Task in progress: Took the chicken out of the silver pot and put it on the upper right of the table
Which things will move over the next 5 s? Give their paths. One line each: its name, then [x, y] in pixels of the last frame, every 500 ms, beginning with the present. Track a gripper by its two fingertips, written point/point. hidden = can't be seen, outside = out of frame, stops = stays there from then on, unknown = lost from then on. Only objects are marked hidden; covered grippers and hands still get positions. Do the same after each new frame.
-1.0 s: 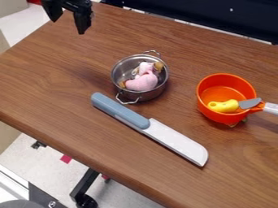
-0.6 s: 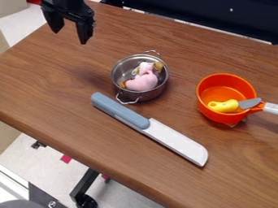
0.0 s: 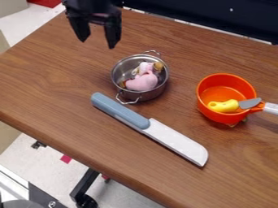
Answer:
pink plush chicken: [143, 78] [143, 78] [143, 78] [143, 78] [142, 79] [138, 78] [124, 62] [127, 41] [158, 24] [181, 28] [191, 45]
black robot gripper: [83, 41]/[111, 48] [109, 50]/[139, 53] [127, 63]/[157, 68] [131, 64]/[156, 69] [139, 71]/[149, 73] [135, 71]/[146, 73] [121, 54]/[131, 56] [124, 33]/[133, 34] [154, 16]/[163, 17] [178, 22]/[187, 23] [188, 39]/[198, 40]

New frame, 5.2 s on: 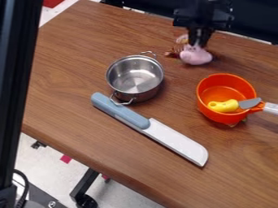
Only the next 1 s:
pink plush chicken: [195, 52] [192, 53] [201, 49]
black robot gripper: [192, 45]/[202, 47] [177, 41]/[200, 43] [167, 34]/[199, 36]

